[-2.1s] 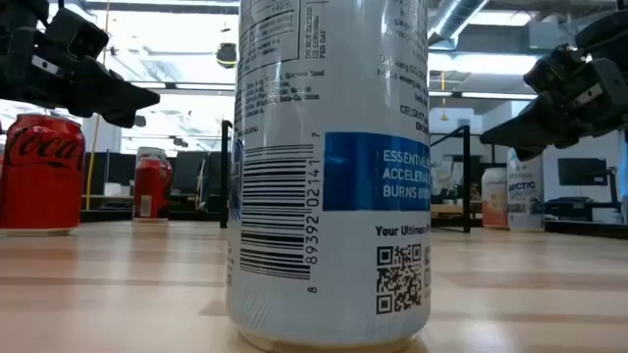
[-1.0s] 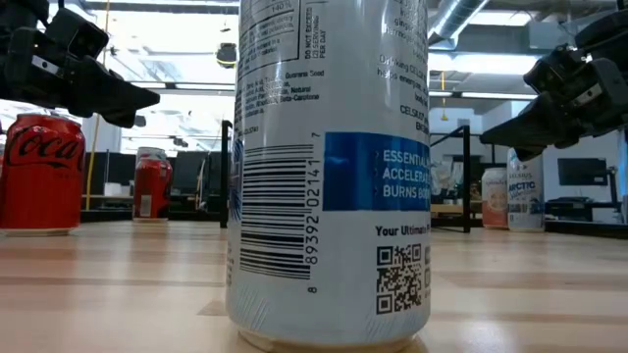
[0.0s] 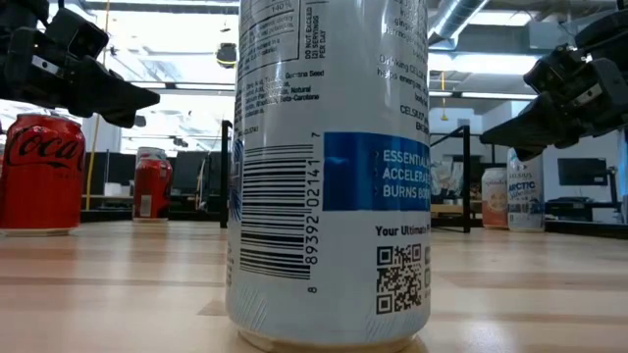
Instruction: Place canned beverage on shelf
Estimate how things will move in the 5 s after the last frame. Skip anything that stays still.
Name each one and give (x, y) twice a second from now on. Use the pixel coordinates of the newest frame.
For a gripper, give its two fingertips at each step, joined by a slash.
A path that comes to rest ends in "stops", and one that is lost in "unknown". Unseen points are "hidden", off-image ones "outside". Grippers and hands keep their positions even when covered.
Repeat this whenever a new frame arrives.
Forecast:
robot's left gripper: (157, 99)/(157, 99) (157, 99)/(157, 99) (162, 85)/(162, 85) (186, 50)/(186, 50) (200, 53)/(200, 48) (134, 66)/(139, 50) (99, 90)/(91, 77) (80, 116)/(57, 104) (66, 132)/(36, 122) (70, 128)/(40, 117) (104, 101)/(84, 92)
robot's right gripper: (480, 156)/(480, 156) (480, 156)/(480, 156) (472, 122)/(472, 122) (455, 19)/(455, 20) outside/(412, 11) (392, 9)/(387, 27) (390, 8)/(383, 25) stops

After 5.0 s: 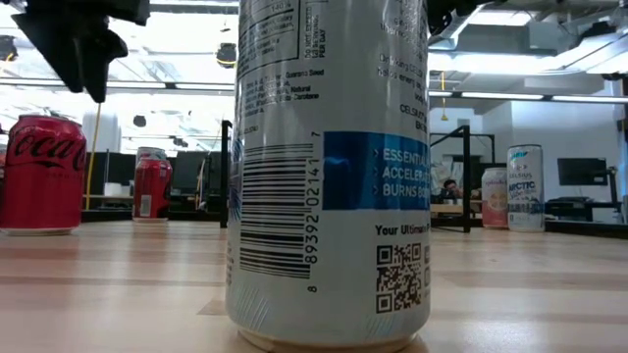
red Coca-Cola can: (42, 176) (42, 176) (42, 176) (42, 176) (42, 176) (42, 176) (42, 176) (43, 176) (45, 176) (55, 169) (124, 115)
robot's left gripper: (104, 101)/(84, 92) (115, 100)/(100, 90) (121, 112)/(114, 104) (80, 118)/(65, 102) (71, 117)/(65, 102) (71, 122)/(68, 112) (37, 161)/(27, 166) (48, 184)/(34, 188) (69, 174)/(50, 174) (63, 174)/(50, 174) (134, 121)/(135, 100)

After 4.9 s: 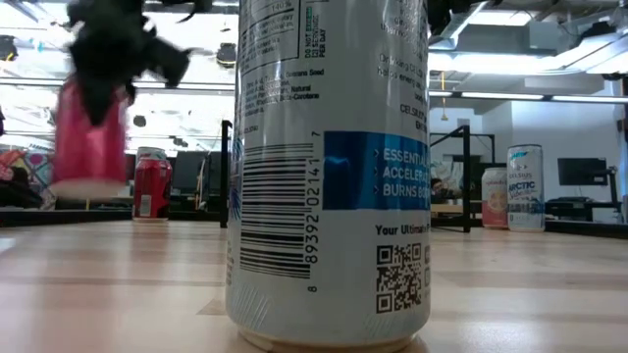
red Coca-Cola can: (90, 138) (257, 22) hidden hidden hidden hidden hidden hidden hidden hidden hidden
robot's left gripper: (98, 144)/(95, 129) (261, 68)/(268, 43) (289, 131)/(297, 124) (279, 159)/(286, 159) (280, 163)/(288, 163) (279, 167)/(289, 167) (278, 167)/(289, 167) (280, 166)/(294, 168) (276, 162)/(286, 168) (297, 156)/(301, 166) (317, 105)/(324, 112)
robot's right gripper: (385, 3)/(381, 21) (386, 7)/(382, 24) (386, 8)/(383, 27) (388, 16)/(384, 33) (388, 16)/(384, 33) (389, 17)/(384, 34) (389, 17)/(384, 34) (389, 17)/(384, 34) (389, 17)/(384, 34) (389, 19)/(385, 36) (390, 24)/(386, 41)

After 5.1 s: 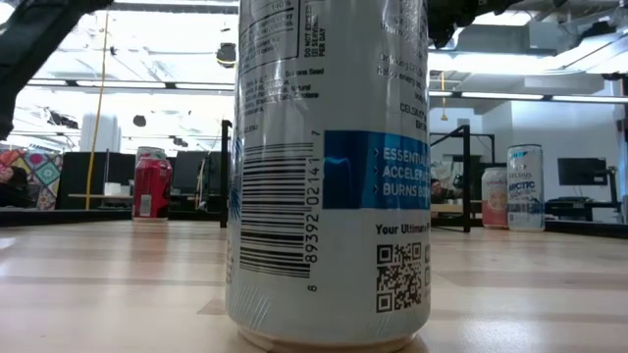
robot's left gripper: (315, 87)/(325, 88) (252, 81)/(261, 71) outside outside (173, 34)/(182, 21) (175, 49)/(184, 37) (178, 46)/(188, 33) stops
robot's right gripper: (390, 24)/(386, 41) (387, 26)/(384, 45) (341, 60)/(343, 67) (298, 125)/(298, 125) (277, 149)/(277, 149) (292, 162)/(292, 162) (295, 160)/(295, 160) (283, 152)/(283, 152) (271, 150)/(271, 150) (261, 159)/(261, 159) (267, 157)/(267, 157)

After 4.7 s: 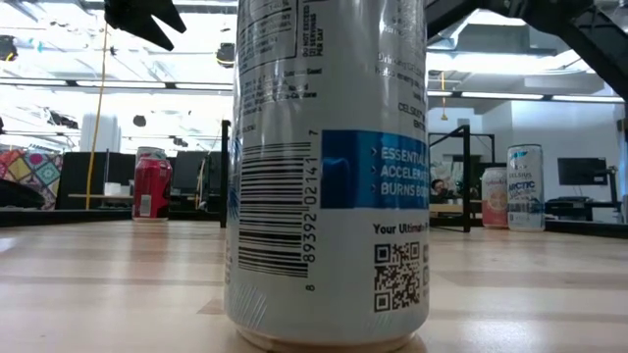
robot's left gripper: (178, 47)/(188, 32) (178, 47)/(188, 32) (177, 48)/(188, 31) (177, 48)/(188, 32) (177, 48)/(188, 32) (177, 48)/(188, 32) (177, 48)/(188, 32) (172, 61)/(183, 42) (185, 35)/(196, 13) (195, 62)/(199, 27) (198, 86)/(200, 55)
robot's right gripper: (264, 159)/(264, 159) (266, 154)/(266, 154) (269, 153)/(269, 153) (277, 159)/(277, 159) (278, 157)/(278, 157) (279, 155)/(279, 155) (276, 138)/(276, 138) (350, 57)/(350, 57) (434, 49)/(434, 49) (420, 24)/(420, 25) (448, 8)/(449, 15)

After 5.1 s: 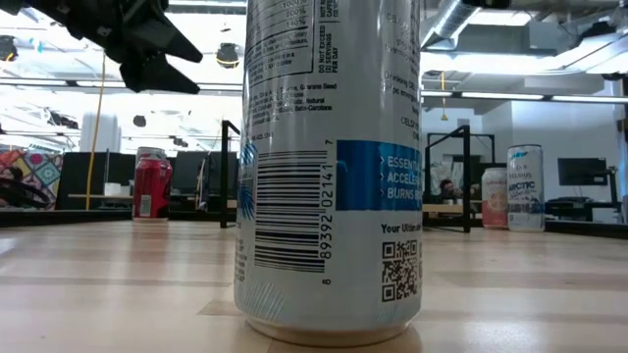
robot's left gripper: (201, 86)/(202, 57) (213, 77)/(208, 51) (216, 83)/(213, 58) (221, 81)/(221, 48) (221, 83)/(222, 51) (218, 89)/(218, 58) (218, 90)/(218, 59) (217, 91)/(217, 61) (217, 91)/(216, 62) (217, 96)/(217, 67) (217, 97)/(217, 68)
robot's right gripper: (464, 1)/(463, 11) outside outside outside outside outside outside outside outside outside outside

